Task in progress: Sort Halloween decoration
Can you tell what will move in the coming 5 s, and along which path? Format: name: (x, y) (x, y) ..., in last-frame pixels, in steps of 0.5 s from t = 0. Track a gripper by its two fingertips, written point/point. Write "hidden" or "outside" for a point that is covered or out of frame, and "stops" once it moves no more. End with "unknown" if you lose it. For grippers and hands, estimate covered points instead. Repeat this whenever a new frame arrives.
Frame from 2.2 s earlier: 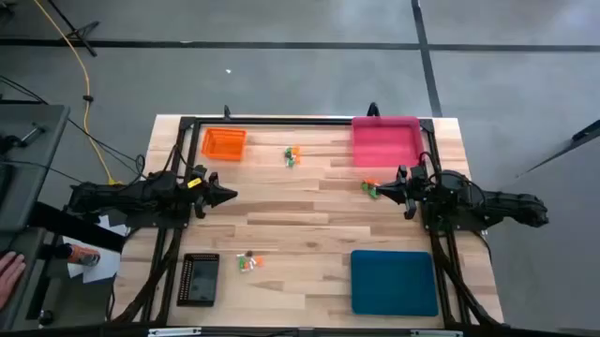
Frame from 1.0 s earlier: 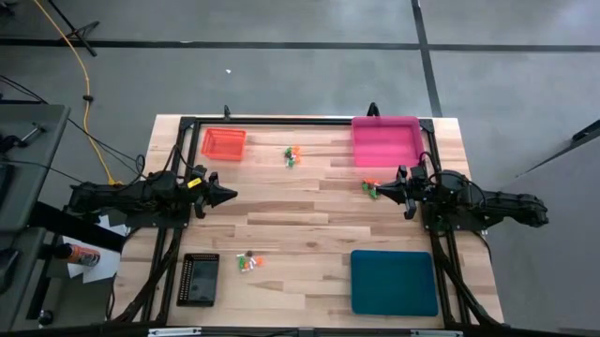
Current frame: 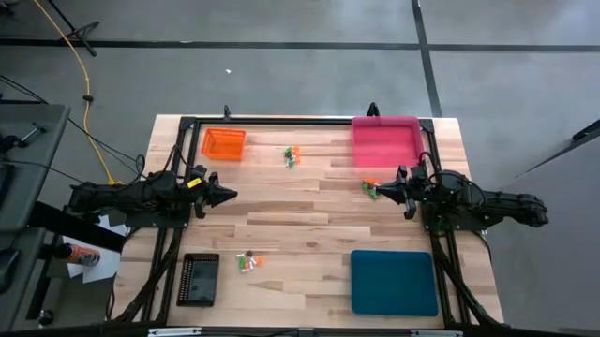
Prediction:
robot's right gripper: (375, 189)/(375, 189) (375, 189)/(375, 189) (375, 189)/(375, 189) (375, 189)/(375, 189) (376, 188)/(376, 188) (377, 155)/(377, 155) (309, 156)/(312, 154) (294, 161)/(300, 158) (297, 163)/(305, 160) (298, 162)/(302, 160) (308, 164)/(309, 164)

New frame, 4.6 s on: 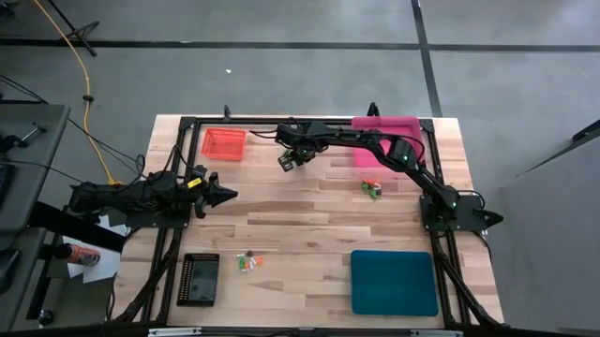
robot's right gripper: (300, 162)/(301, 161) (310, 163)/(310, 163) (341, 161)/(341, 161) (374, 144)/(374, 144) (376, 145)/(376, 145) (372, 146)/(372, 146) (366, 143)/(375, 142) (360, 156)/(370, 153) (360, 179)/(370, 178) stops

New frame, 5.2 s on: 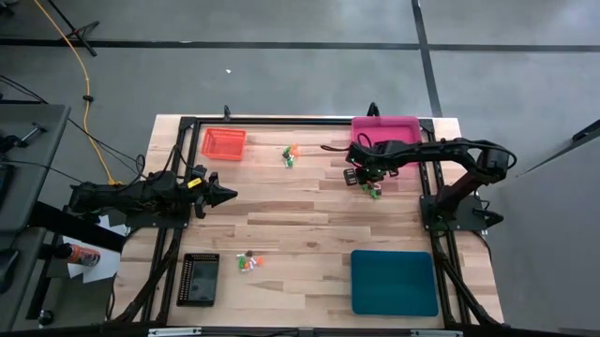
robot's left gripper: (237, 195)/(237, 195) (237, 195)/(237, 195) (237, 195)/(237, 195) (237, 195)/(237, 195) (237, 195)/(237, 195) (237, 195)/(237, 195) (237, 195)/(237, 195) (237, 195)/(237, 195) (237, 195)/(237, 195) (237, 188)/(236, 188) (246, 206)/(245, 211)
robot's right gripper: (361, 180)/(366, 180) (361, 182)/(365, 181) (364, 177)/(364, 177) (360, 162)/(360, 162) (366, 139)/(366, 139) (371, 150)/(371, 150) (369, 146)/(370, 146) (370, 138)/(380, 137) (356, 147)/(361, 142) (347, 168)/(349, 161) (348, 170)/(349, 161)

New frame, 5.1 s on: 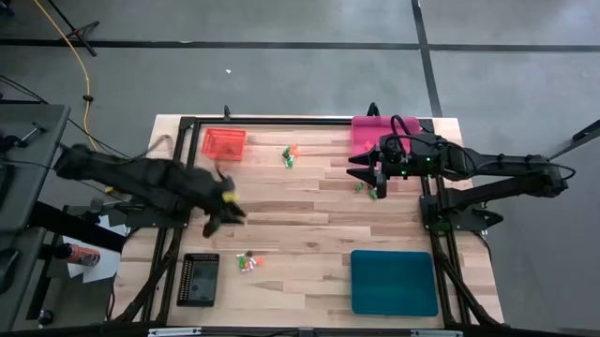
orange pumpkin decoration: (259, 260) hidden hidden hidden hidden hidden hidden (287, 163) (304, 166) (309, 167) (309, 167)
robot's left gripper: (244, 220)/(243, 227) (249, 255)/(248, 263) (259, 263)/(258, 270) (258, 254)/(258, 262) (259, 254)/(258, 261) (258, 253)/(258, 253) (272, 220)/(272, 220) (282, 158)/(282, 158) (303, 167)/(303, 167) stops
robot's right gripper: (348, 171)/(349, 161) (351, 178)/(353, 168) (353, 181)/(355, 171) (353, 181)/(356, 171) (353, 181)/(356, 171) (353, 181)/(356, 171) (352, 180)/(355, 171) (337, 170)/(339, 161) (314, 171)/(315, 161) (312, 173)/(313, 163) (312, 167)/(313, 167)

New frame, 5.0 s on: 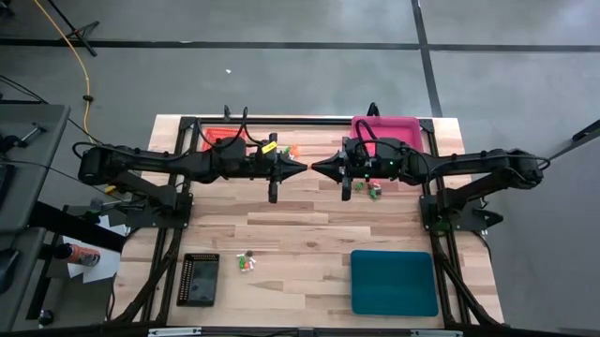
orange pumpkin decoration: (309, 167) (329, 159) (365, 153) hidden hidden hidden hidden hidden hidden hidden hidden
robot's left gripper: (307, 167)/(307, 167) (276, 153)/(277, 160) (258, 150)/(259, 158) (257, 143)/(259, 150) (257, 143)/(259, 150) (257, 143)/(259, 150) (258, 144)/(259, 151) (259, 146)/(261, 153) (259, 146)/(261, 153) (269, 169)/(269, 178) (244, 249)/(242, 258)
robot's right gripper: (312, 167)/(313, 167) (331, 159)/(331, 159) (366, 152)/(366, 152) (375, 120)/(375, 120) (378, 138)/(378, 138) (378, 138)/(382, 138) (369, 128)/(378, 125) (355, 156)/(356, 147) (348, 161)/(349, 149) stops

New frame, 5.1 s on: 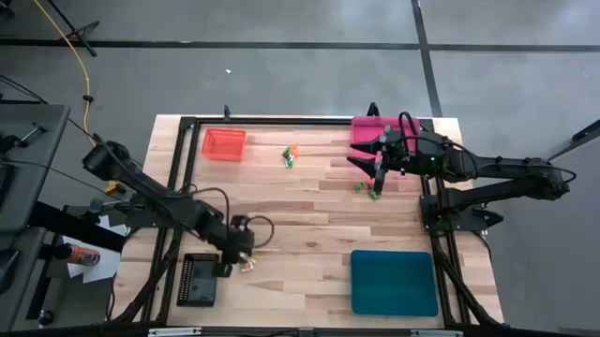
orange pumpkin decoration: (247, 265) hidden hidden hidden hidden (273, 213) (286, 175) (296, 152) (297, 156) stops
robot's left gripper: (248, 252)/(245, 260) (247, 261)/(244, 269) (250, 258)/(248, 266) (249, 259)/(247, 265) (247, 263)/(247, 263) (251, 241)/(251, 241) (295, 159)/(295, 159) (294, 154)/(294, 154) (297, 156)/(297, 156) stops
robot's right gripper: (348, 158)/(351, 147) (348, 160)/(351, 149) (348, 160)/(351, 149) (348, 161)/(351, 150) (348, 160)/(352, 149) (348, 159)/(352, 148) (348, 157)/(352, 146) (342, 160)/(342, 149) (308, 169)/(309, 158) (295, 164)/(297, 155) (296, 160)/(296, 159)

